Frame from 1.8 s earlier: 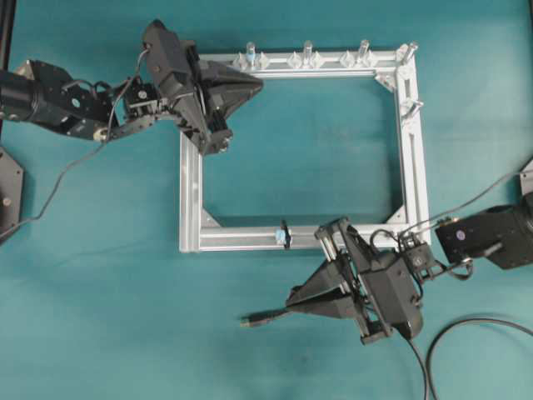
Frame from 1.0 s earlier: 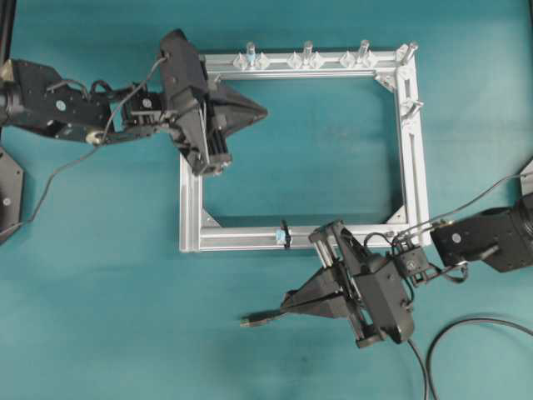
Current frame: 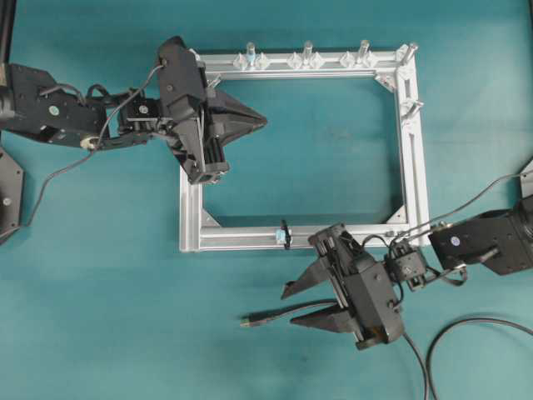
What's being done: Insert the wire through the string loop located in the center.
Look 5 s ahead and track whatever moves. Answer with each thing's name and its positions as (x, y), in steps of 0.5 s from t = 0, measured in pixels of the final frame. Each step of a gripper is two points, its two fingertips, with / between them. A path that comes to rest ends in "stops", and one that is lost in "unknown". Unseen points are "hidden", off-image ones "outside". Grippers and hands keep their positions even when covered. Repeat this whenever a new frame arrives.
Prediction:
black wire with USB plug: (398, 330) (398, 330) (398, 330) (398, 330) (398, 331) (398, 331) (403, 330) (410, 328) (418, 324) (433, 314) (438, 297)
robot's left gripper: (262, 119)/(263, 124) (256, 125)/(258, 130) stops
robot's right gripper: (297, 331)/(283, 299) (293, 331)/(280, 300) (285, 331)/(274, 304) (287, 328)/(278, 305) (285, 322)/(283, 316) (286, 323)/(284, 317) (287, 323)/(284, 317) (299, 318)/(296, 311) (311, 314)/(308, 307) (339, 281)/(337, 274) (352, 242)/(350, 235)

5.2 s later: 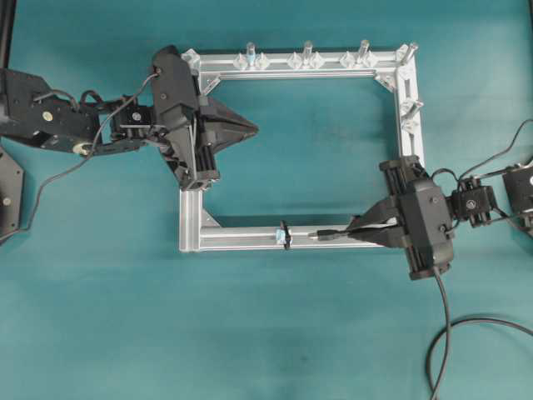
black wire with USB plug: (440, 292) (442, 291) (443, 289) (433, 288) (420, 287) (406, 287) (400, 286) stops
robot's left gripper: (253, 127)/(254, 132) (253, 127)/(254, 132) (253, 127)/(254, 132) (253, 127)/(254, 132) (253, 127)/(254, 132) (249, 125)/(251, 130) (246, 124)/(247, 129) (253, 163)/(254, 168) (253, 197)/(253, 203) (257, 214)/(257, 221) (262, 206)/(260, 259)
robot's right gripper: (352, 239)/(350, 232) (357, 237)/(355, 231) (357, 235)/(356, 229) (346, 231)/(344, 224) (319, 235)/(318, 228) (299, 236)/(298, 229) (293, 236)/(292, 229) stops

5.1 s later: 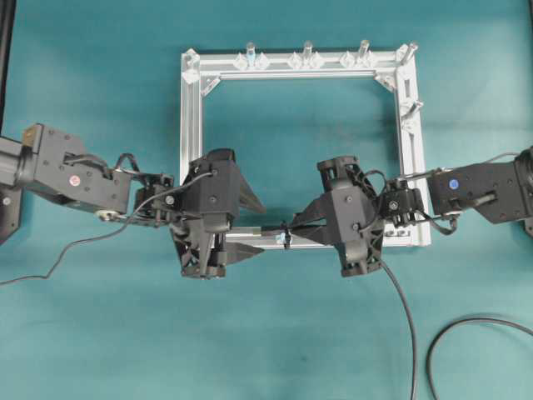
black wire with USB plug: (400, 286) (400, 286) (400, 286) (400, 286) (400, 286) (391, 289) (375, 291) (355, 290) (337, 291) (328, 290) (323, 288)
robot's left gripper: (263, 206)/(261, 259) (273, 210)/(272, 261) (272, 225)/(272, 239) (272, 225)/(272, 239) (273, 225)/(272, 239) (266, 222)/(266, 237) (245, 218)/(245, 231) (223, 215)/(223, 228) (192, 213)/(191, 226) (164, 211)/(163, 223) (155, 210)/(155, 223)
robot's right gripper: (291, 236)/(290, 229) (291, 236)/(290, 229) (291, 235)/(290, 229) (291, 235)/(290, 229) (292, 236)/(291, 229) (301, 257)/(293, 206) (308, 254)/(300, 203) (314, 253)/(306, 201) stops

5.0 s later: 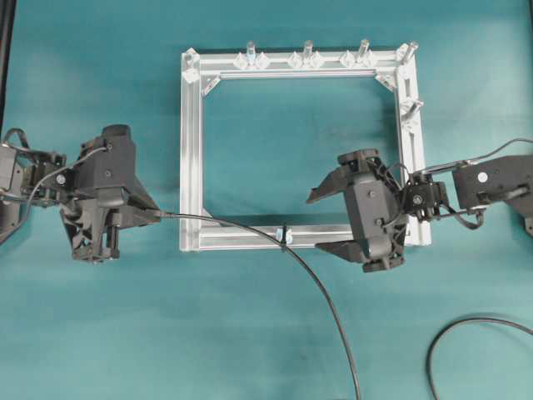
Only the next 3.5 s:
robot's left gripper: (155, 210)/(155, 223) (142, 211)/(142, 223) (157, 217)/(157, 229) (153, 219)/(153, 230) (148, 203)/(148, 246) (149, 198)/(147, 243) (137, 179)/(132, 229) (111, 163)/(106, 212)
robot's right gripper: (315, 253)/(307, 202) (316, 253)/(307, 202) (316, 253)/(308, 202) (316, 253)/(308, 202) (316, 253)/(308, 202) (314, 253)/(306, 201) (318, 247)/(309, 192) (328, 233)/(321, 176)

